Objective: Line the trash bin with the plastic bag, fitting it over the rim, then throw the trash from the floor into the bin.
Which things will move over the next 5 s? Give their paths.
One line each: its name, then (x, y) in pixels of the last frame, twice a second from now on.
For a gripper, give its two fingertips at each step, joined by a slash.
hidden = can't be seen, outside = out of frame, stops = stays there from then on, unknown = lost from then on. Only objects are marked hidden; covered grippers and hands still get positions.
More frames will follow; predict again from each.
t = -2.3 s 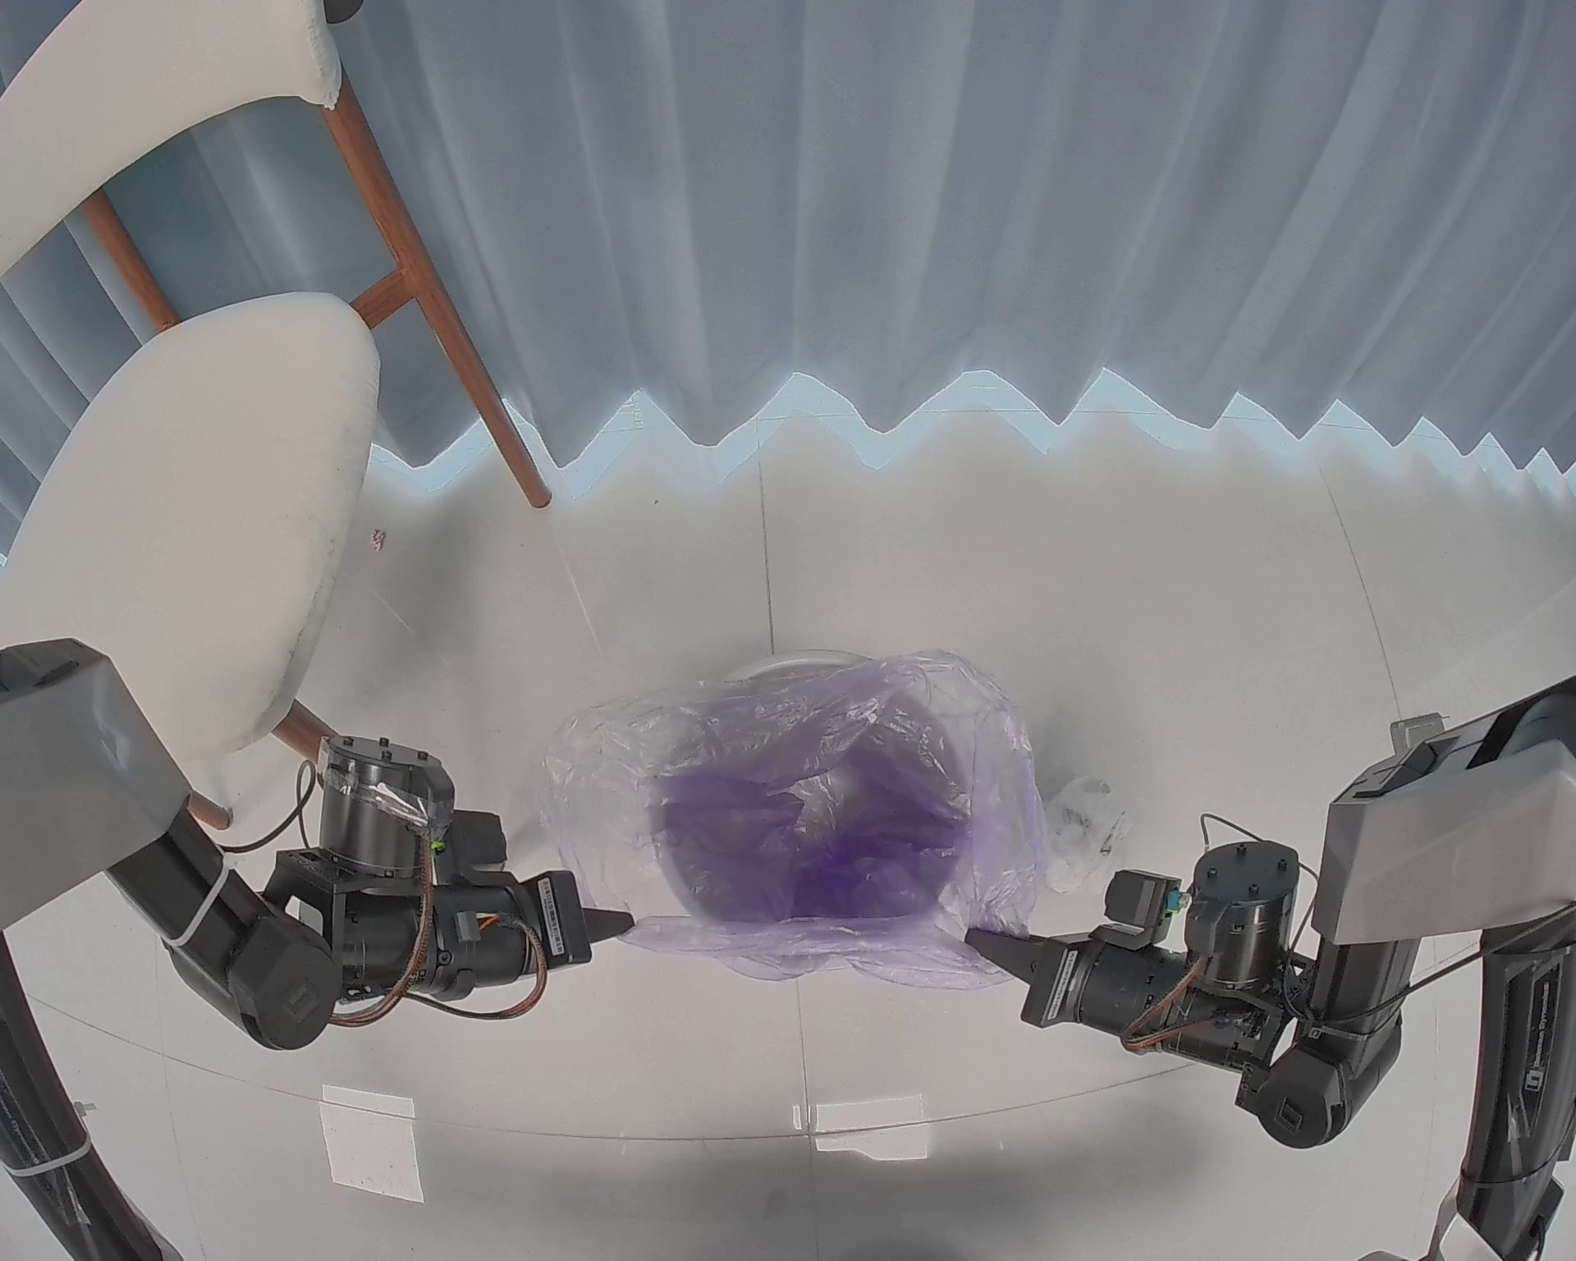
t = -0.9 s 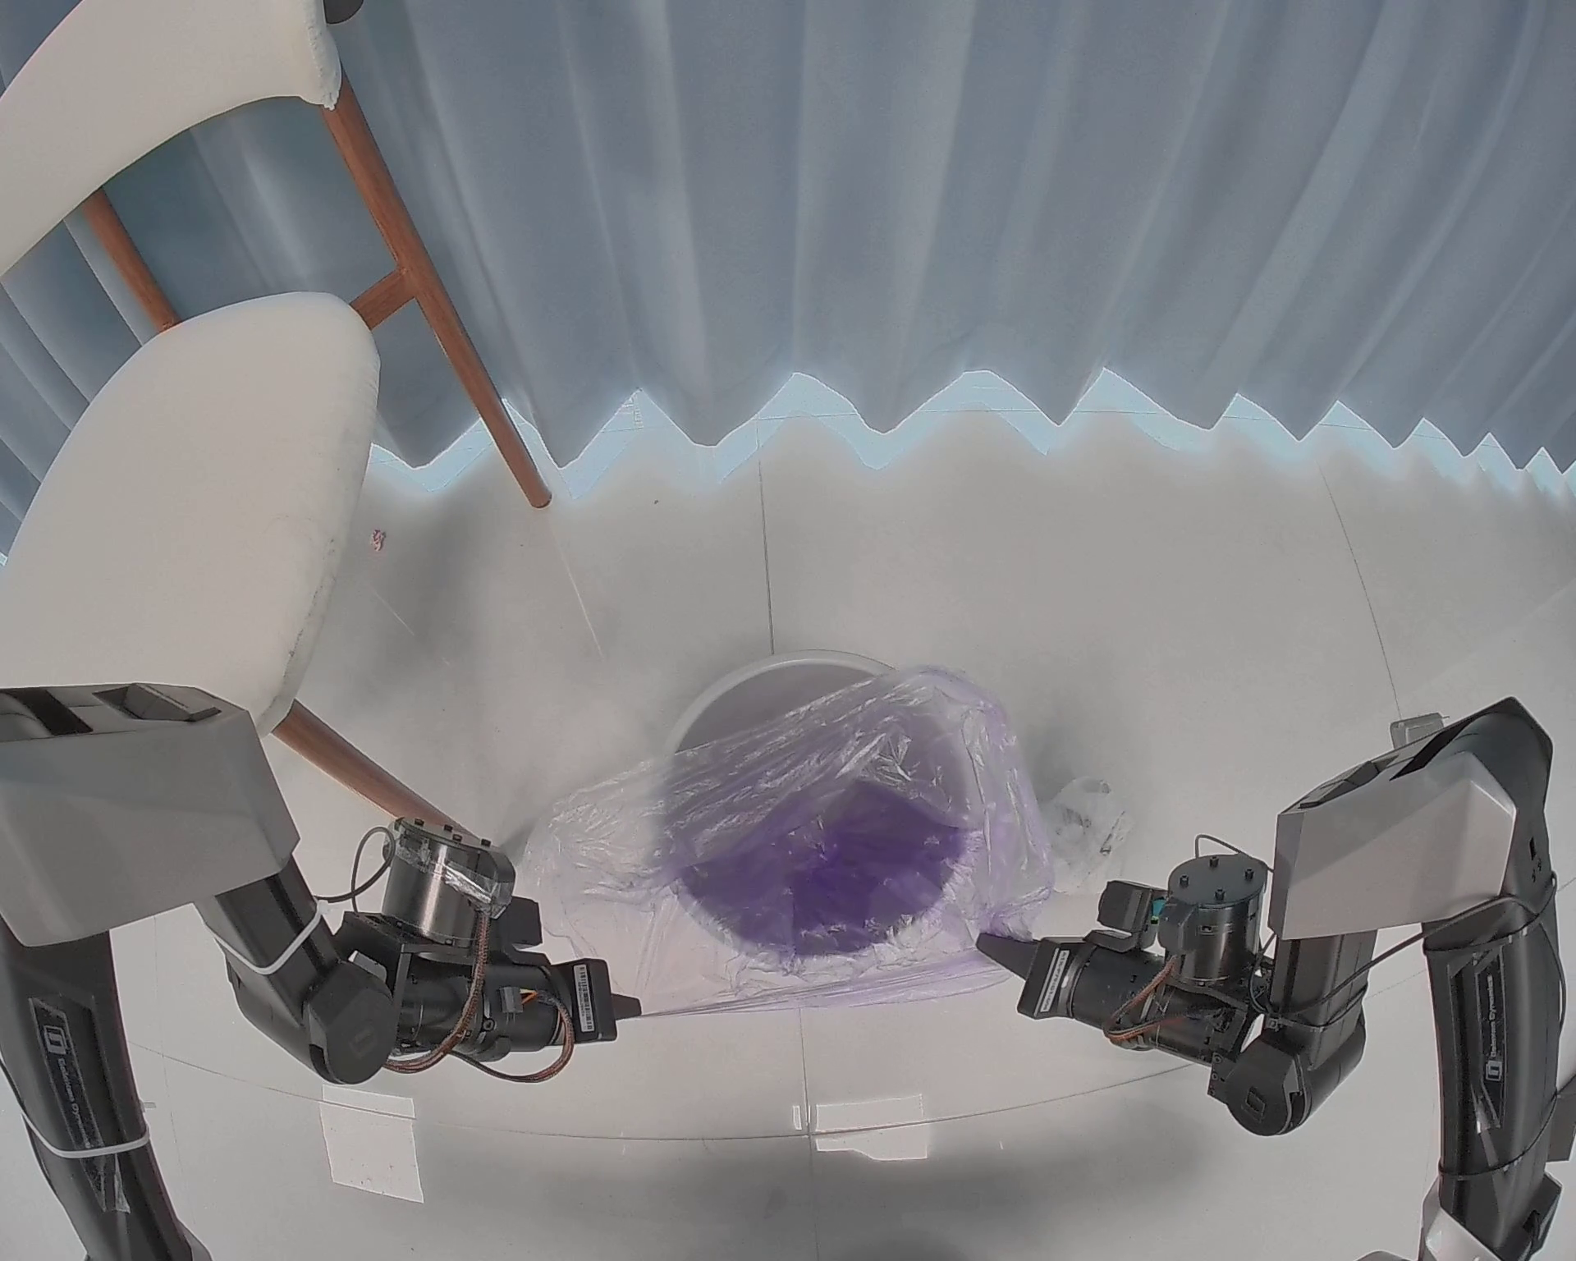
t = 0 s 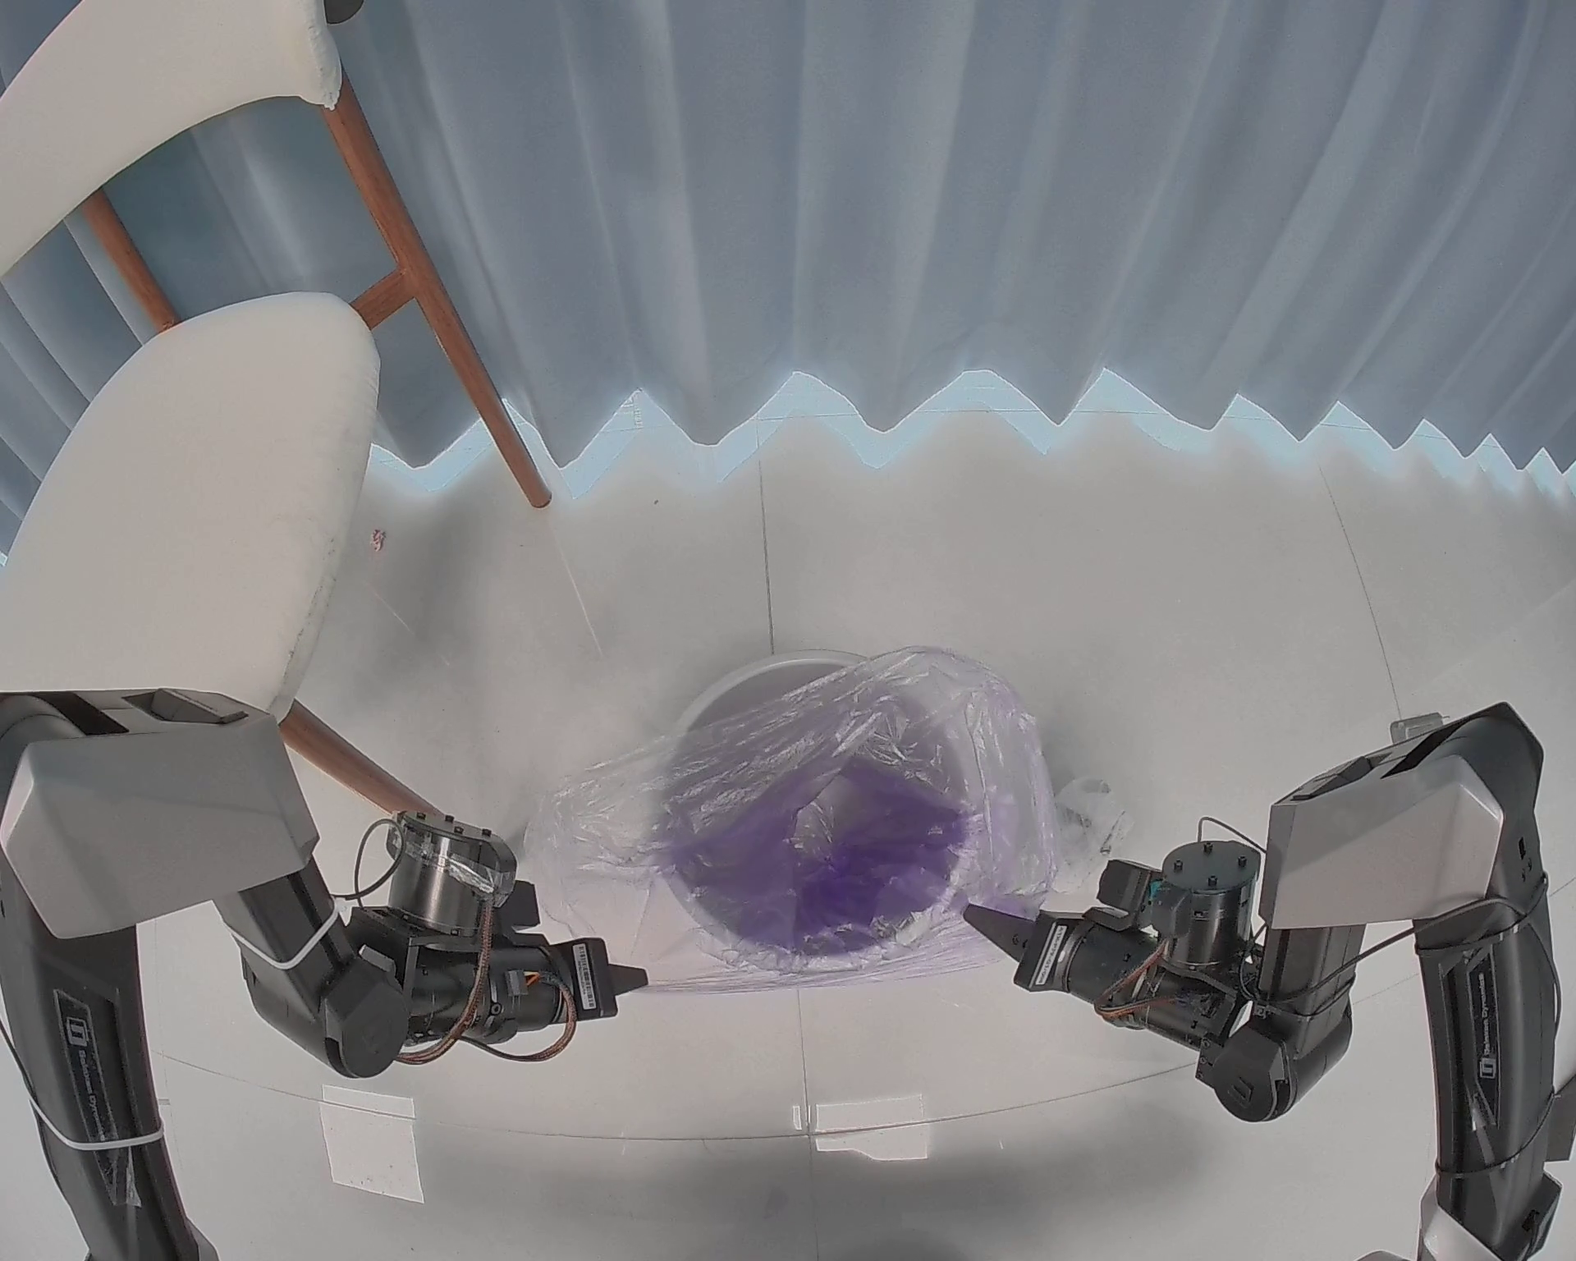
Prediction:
purple plastic bag: (813, 833) (808, 833) (808, 833) (808, 833) (808, 833) (808, 833) (811, 834) (810, 826) (807, 811) (803, 796) (814, 799)
robot's left gripper: (613, 979)/(640, 974) (583, 1030)/(681, 1039) (544, 862)/(638, 865) (536, 764)/(632, 777) (563, 809)/(652, 825) (608, 817)/(613, 818) (615, 819)/(620, 820) (611, 786)/(616, 787) (613, 763)/(618, 763) (619, 771)/(623, 770) (628, 788)/(631, 786)
robot's right gripper: (972, 920)/(1011, 921) (971, 967)/(1044, 952) (1016, 845)/(1085, 836) (1031, 785)/(1100, 775) (1024, 797)/(1094, 786) (1013, 786)/(1082, 778) (944, 755)/(1012, 740) (943, 679)/(947, 678) (938, 588)/(942, 588) (956, 605)/(959, 605) (989, 639)/(992, 640)

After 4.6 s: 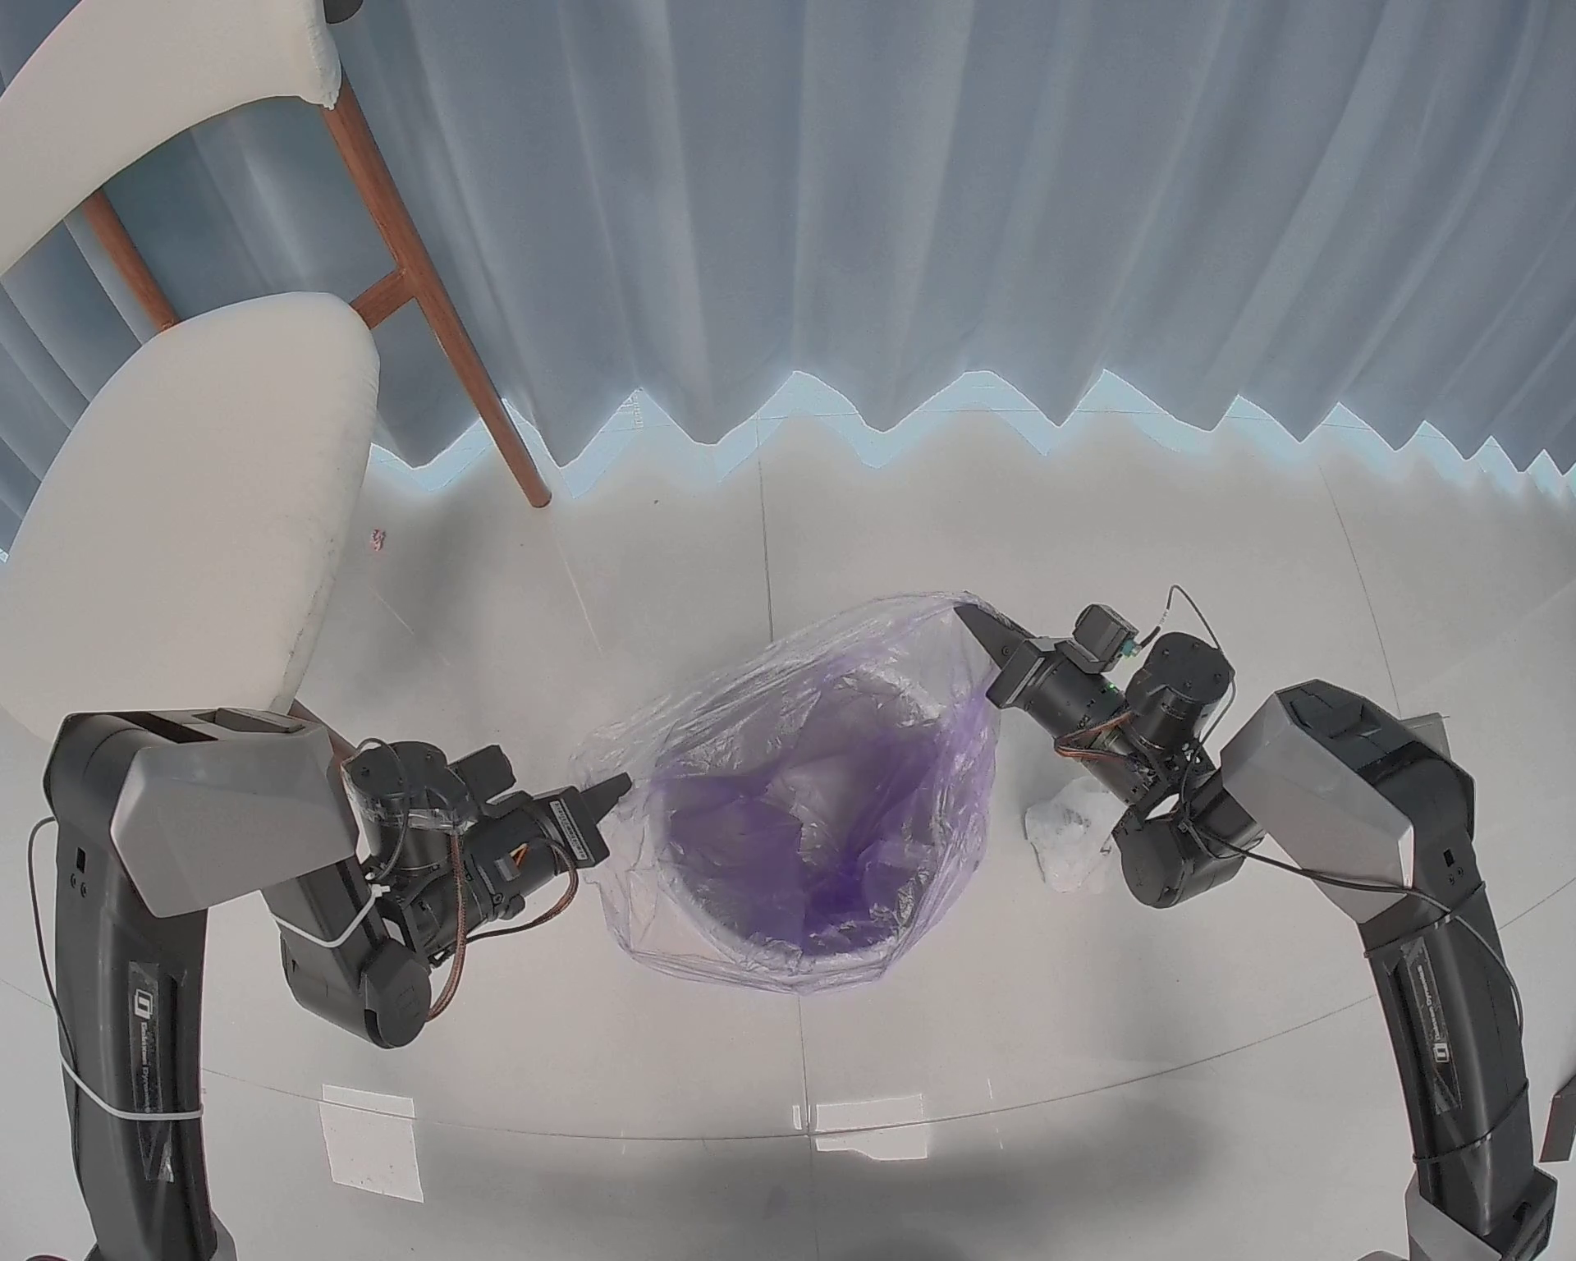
purple plastic bag: (805, 798) (816, 800) (819, 798) (819, 797) (820, 798) (820, 798) (820, 798) (824, 812) (845, 871) (867, 887) (867, 896)
white trash bin: (808, 808) (820, 806) (822, 807) (820, 808) (820, 808) (820, 808) (820, 808) (825, 823) (853, 886) (875, 895) (874, 906)
robot's left gripper: (621, 776)/(625, 775) (629, 786)/(633, 785) (632, 773)/(635, 770) (605, 787)/(653, 753) (595, 755)/(658, 708) (603, 757)/(669, 713) (598, 765)/(671, 731) (593, 763)/(666, 728) (584, 751)/(656, 715) (637, 829)/(717, 813) (657, 879)/(742, 873)
robot's right gripper: (960, 611)/(963, 611) (990, 642)/(993, 643) (967, 620)/(970, 621) (960, 603)/(1000, 607) (977, 630)/(1020, 645) (1000, 719)/(1057, 724) (956, 820)/(1041, 808) (930, 844)/(991, 833) (982, 834)/(996, 831) stops

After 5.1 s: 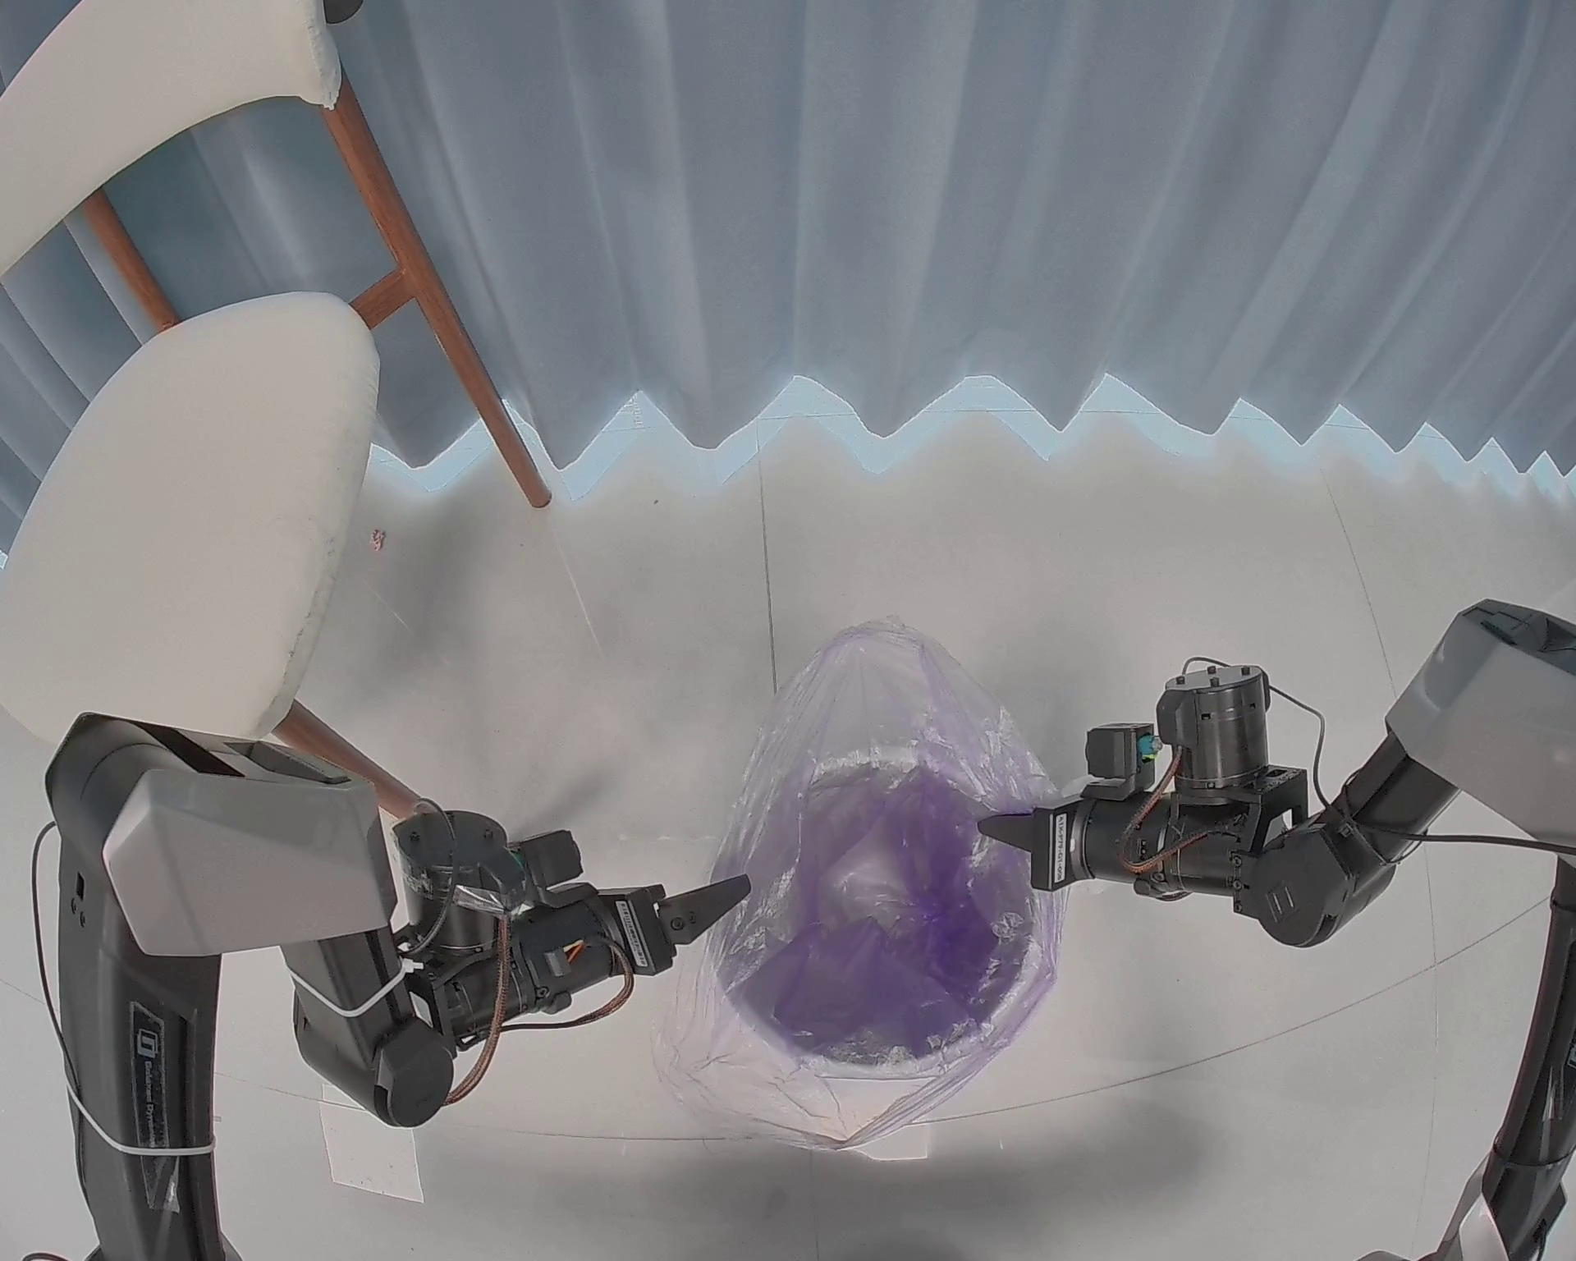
purple plastic bag: (867, 899) (867, 896) (869, 909) (869, 896) (869, 892) (896, 882) (911, 877) (942, 781) (1019, 708) (1099, 644) (1076, 544)
white trash bin: (874, 909) (867, 906) (864, 928) (862, 896) (869, 899) (886, 889) (894, 884) (877, 818) (910, 733) (972, 629) (964, 540)
robot's left gripper: (661, 884)/(742, 878) (681, 863)/(685, 863) (674, 874)/(678, 873) (674, 894)/(682, 893) (580, 840)/(659, 820) (565, 802)/(632, 773) (602, 833)/(674, 810) (647, 865)/(723, 849) (647, 877)/(732, 881) (647, 880)/(732, 885) (622, 834)/(706, 838)
robot's right gripper: (983, 829)/(996, 825) (984, 824)/(998, 820) (978, 838)/(990, 834) (976, 786)/(986, 786) (973, 793)/(984, 794) (963, 801)/(975, 800) (976, 820)/(992, 817) (1009, 814)/(1083, 810) (1005, 888)/(1077, 870) (954, 906)/(1028, 885) (1039, 763)/(1112, 764)

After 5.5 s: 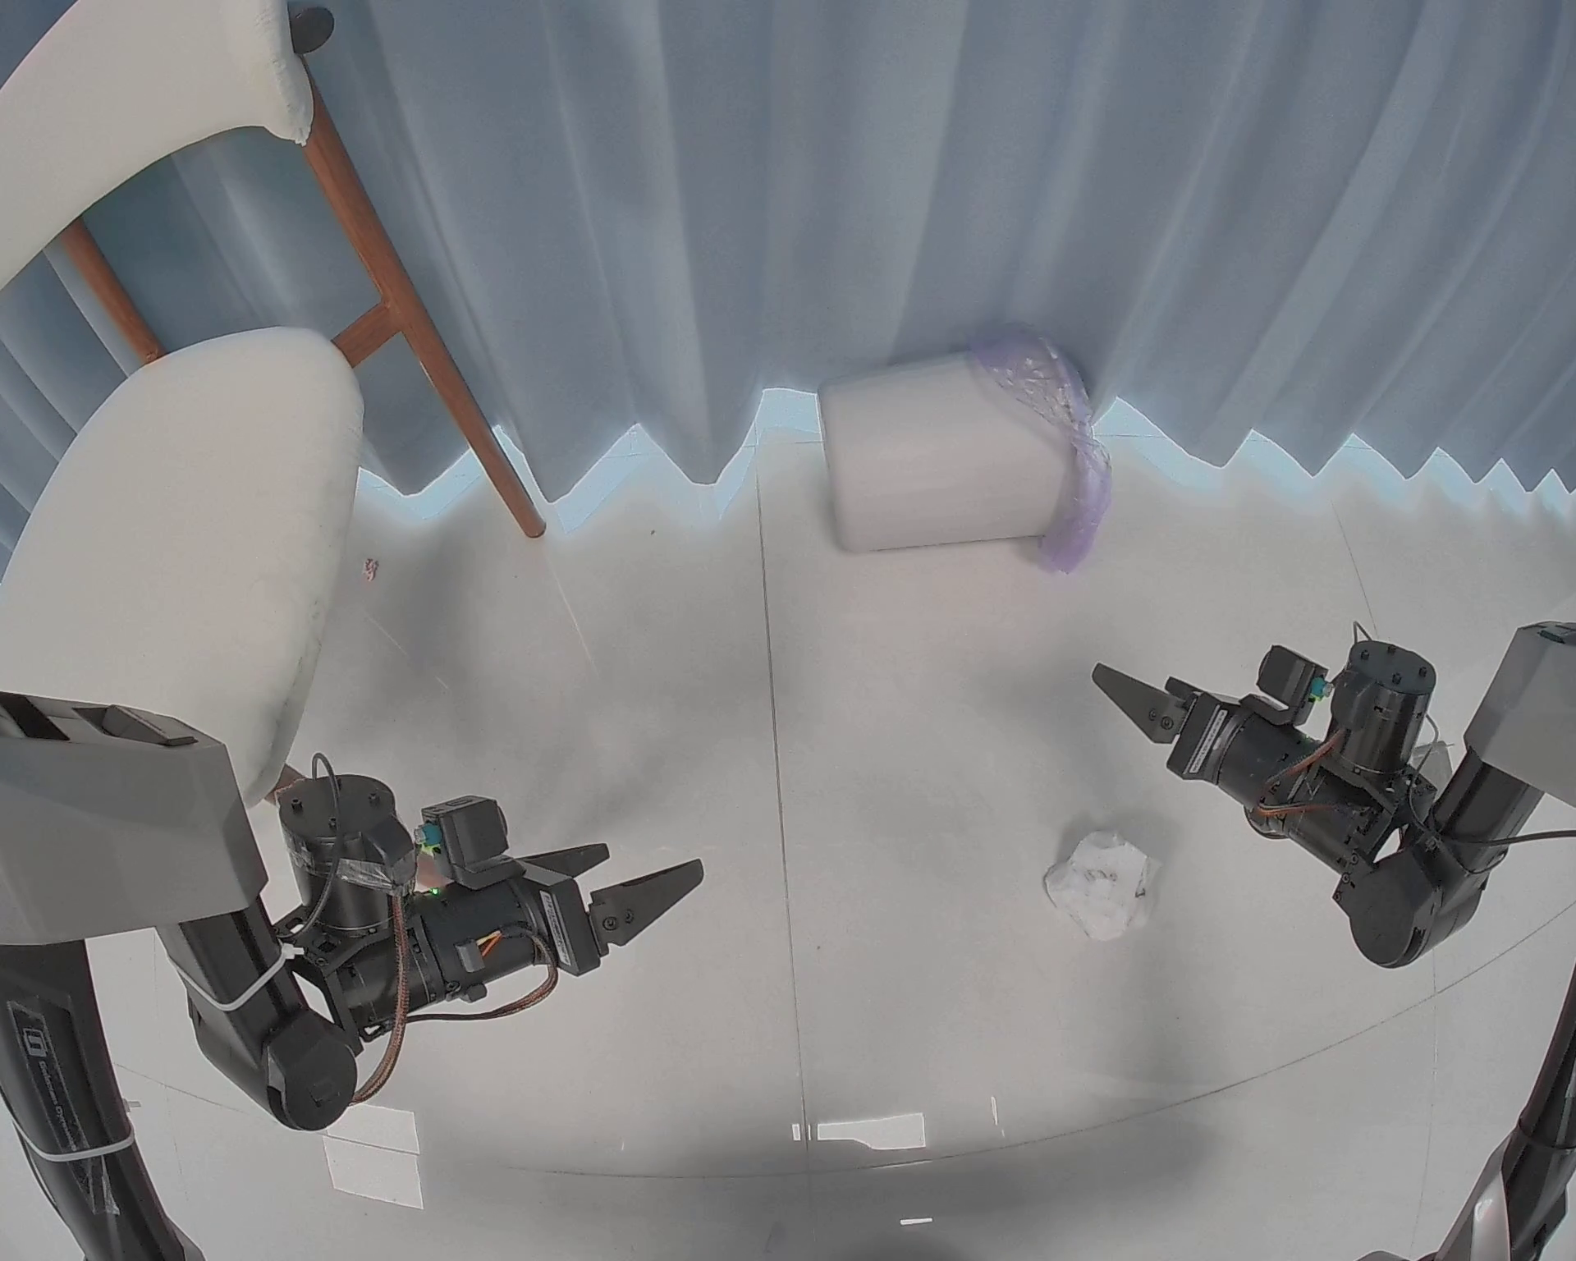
purple plastic bag: (1054, 443) (1048, 464) (996, 469) (972, 494) (973, 570) (977, 618) (973, 640) (1016, 659) (1038, 709) (1023, 783) (998, 900)
white trash bin: (955, 451) (944, 476) (887, 481) (859, 510) (860, 591) (863, 640) (860, 657) (912, 679) (946, 737) (943, 815) (949, 901)
robot's left gripper: (603, 844)/(693, 864) (639, 829)/(730, 853) (632, 813)/(723, 835) (578, 802)/(672, 835) (582, 801)/(677, 836) (588, 778)/(692, 807) (595, 783)/(699, 813) (595, 776)/(700, 806) (598, 762)/(704, 794) stops
robot's right gripper: (1098, 684)/(1166, 697) (1121, 629)/(1189, 648) (1104, 617)/(1171, 635) (1078, 627)/(1146, 641) (1048, 618)/(1114, 627) (998, 612)/(1065, 617) (936, 639)/(992, 639) (969, 673)/(979, 672) (1000, 727)/(1010, 723) (951, 877)/(965, 868) (840, 961)/(904, 923)

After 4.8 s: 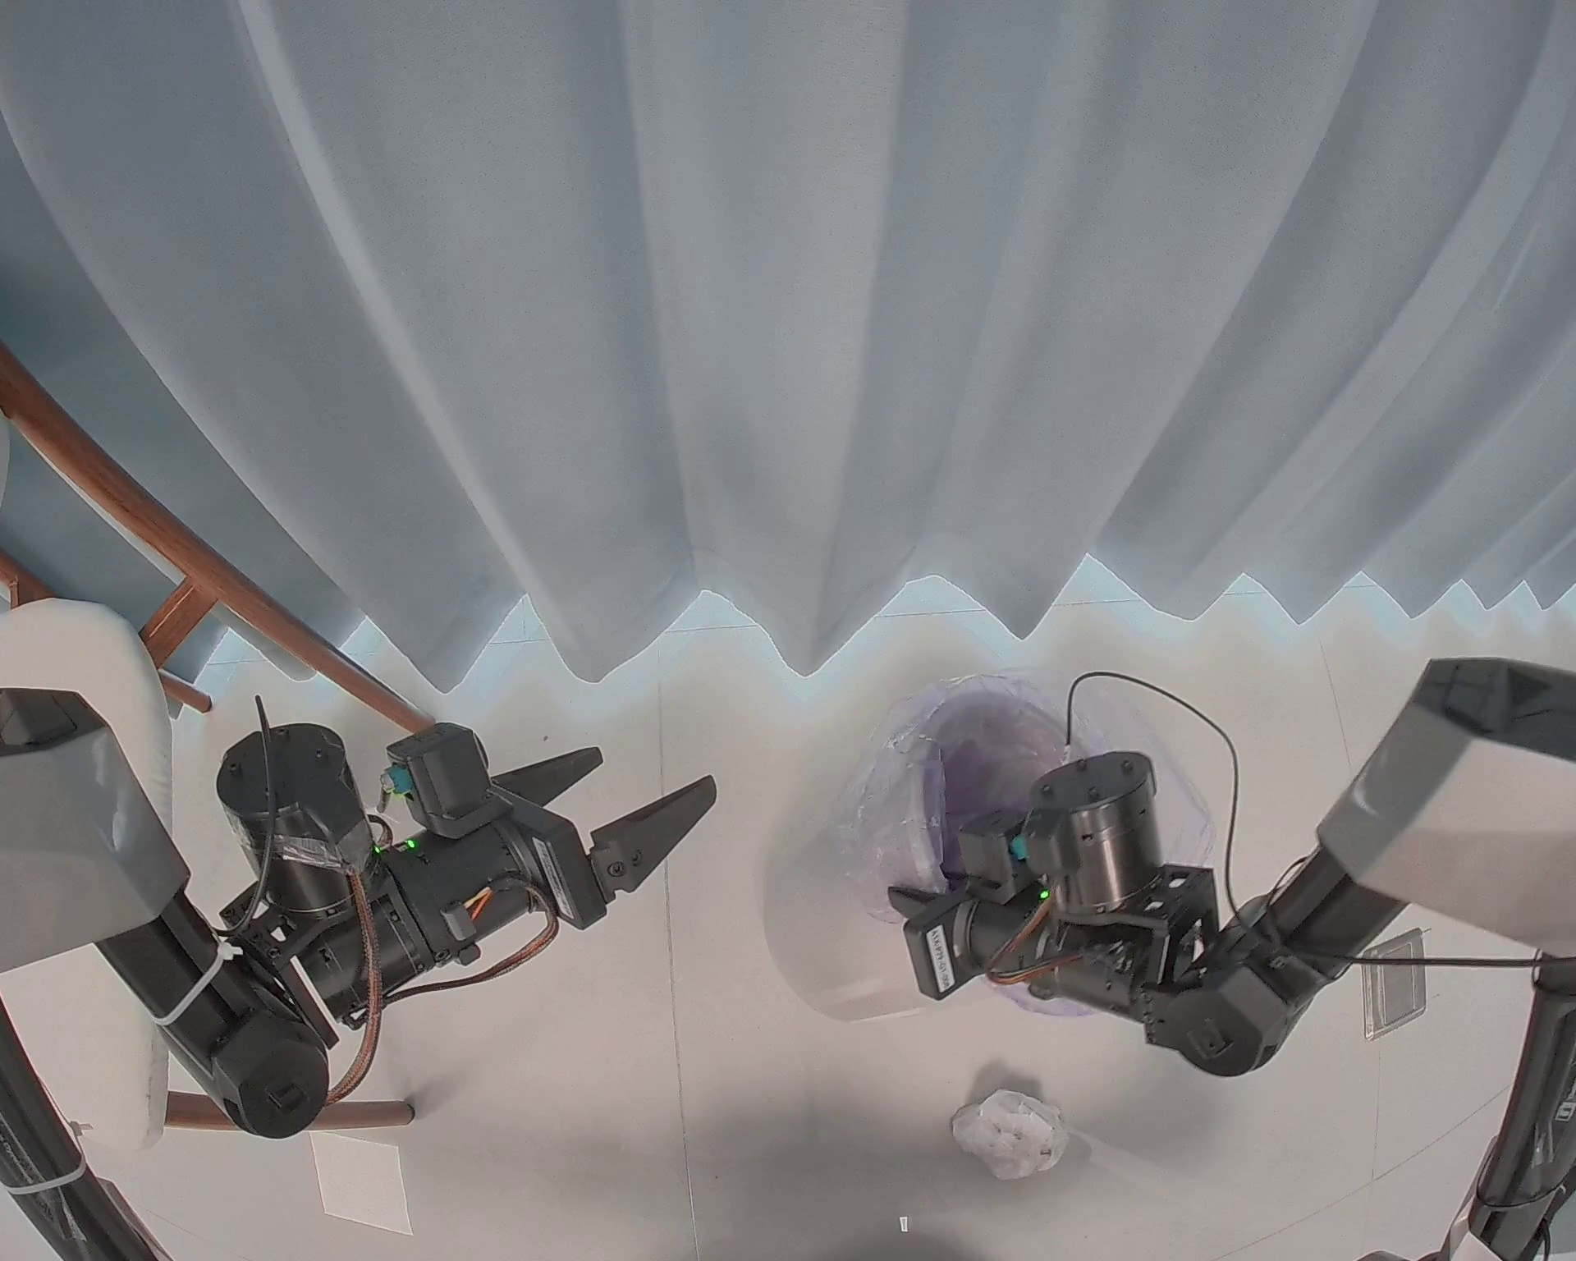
purple plastic bag: (1015, 827) (950, 908) (852, 840) (851, 755) (851, 660) (850, 620) stops
white trash bin: (941, 862) (923, 894) (847, 827) (845, 745) (842, 651) (840, 610) stops
robot's left gripper: (596, 749)/(704, 781) (596, 751)/(707, 786) (599, 728)/(709, 763) (618, 767)/(724, 798) (613, 781)/(716, 802) (619, 735)/(709, 715) (631, 775)/(726, 767) (631, 805)/(728, 804) (637, 812)/(734, 813) (638, 816)/(736, 818) (636, 818)/(736, 827)
robot's right gripper: (896, 902)/(911, 893) (782, 969)/(894, 904) (776, 878)/(901, 818) (906, 782)/(1019, 791) (936, 756)/(1030, 790) (956, 755)/(1046, 793) (946, 743)/(1033, 789) (960, 649)/(1024, 728) (964, 608)/(1015, 693) (983, 676)/(986, 681) (990, 768)/(1002, 777)

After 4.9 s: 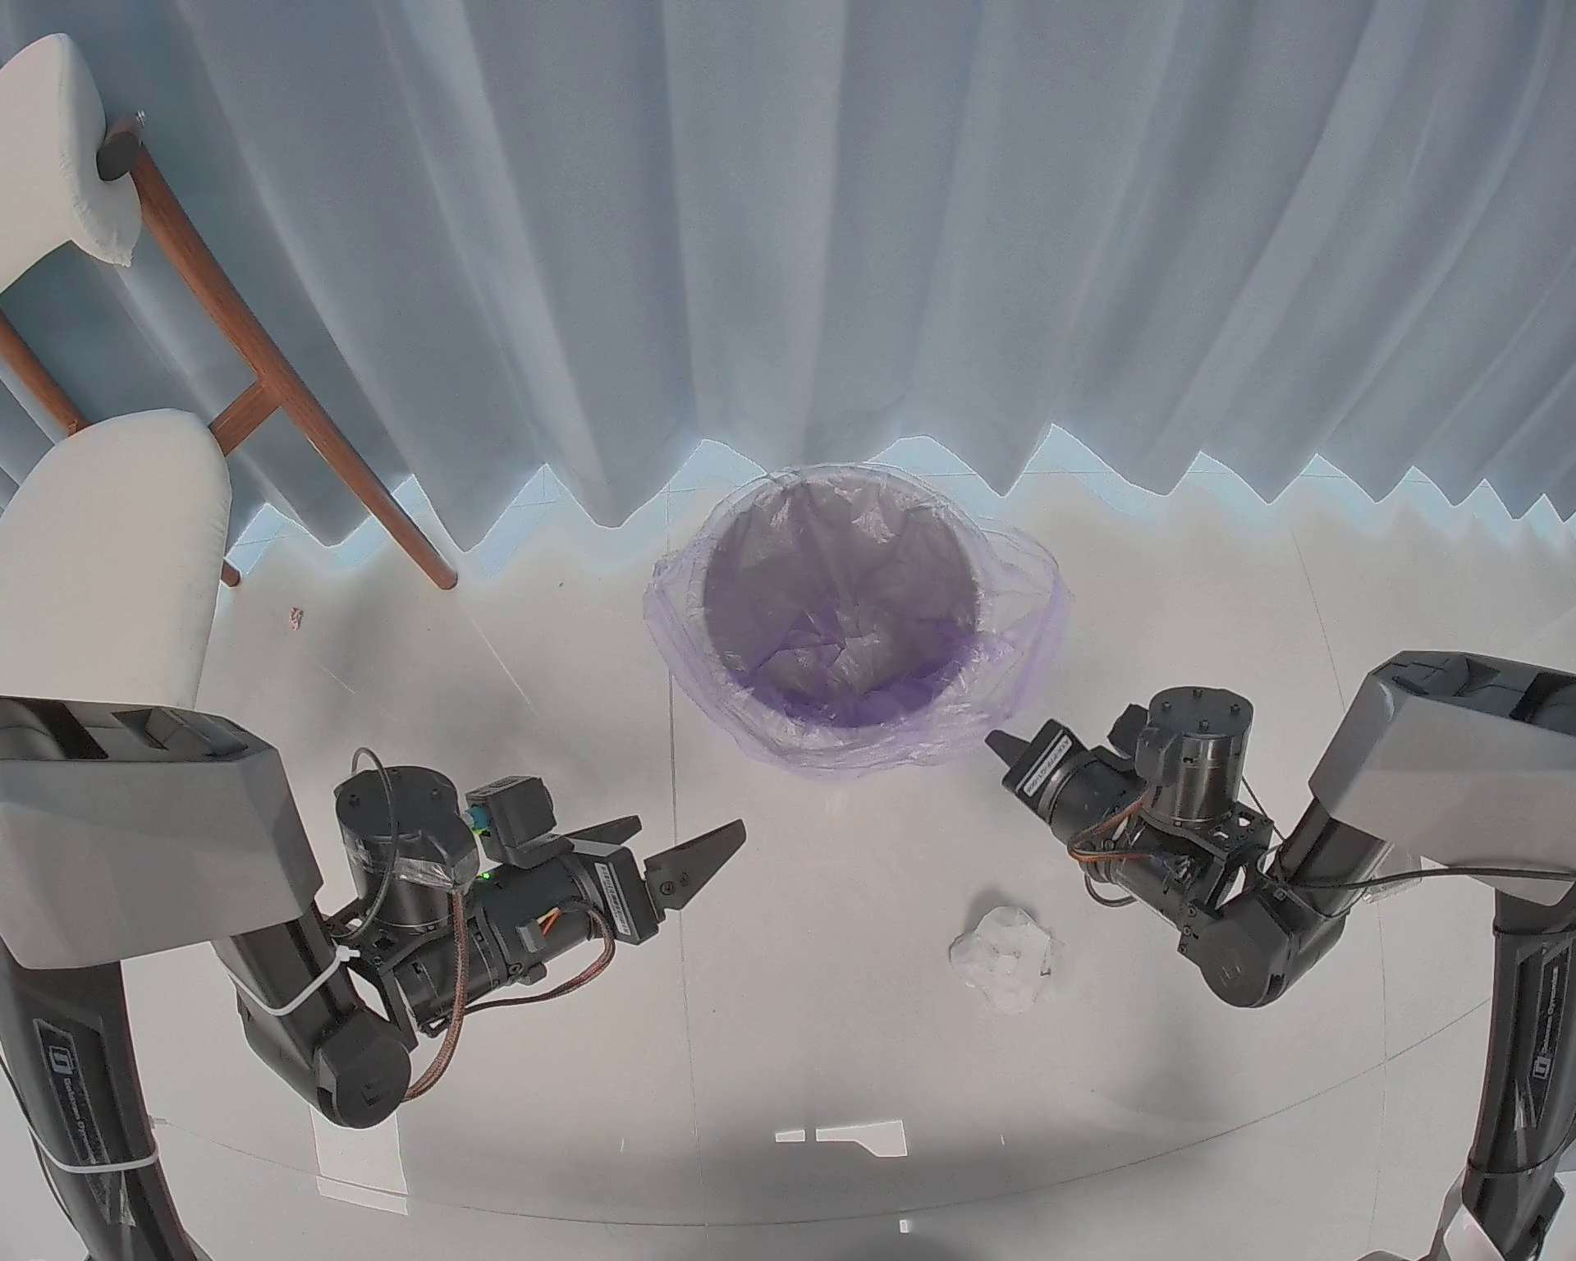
robot's left gripper: (637, 817)/(736, 824) (636, 820)/(736, 831) (636, 820)/(737, 831) (637, 822)/(738, 833) (637, 822)/(738, 834) (632, 828)/(735, 842) (639, 841)/(739, 845) (644, 775)/(741, 765) (643, 685)/(744, 661) (651, 653)/(751, 627) (687, 648)/(692, 647)
robot's right gripper: (990, 747)/(994, 751) (972, 700)/(1038, 761) (960, 639)/(1004, 725) (951, 645)/(992, 726) (979, 718)/(982, 722) (961, 801)/(965, 805) (944, 782)/(947, 785) (908, 812)/(911, 815) (905, 818)/(908, 821) stops

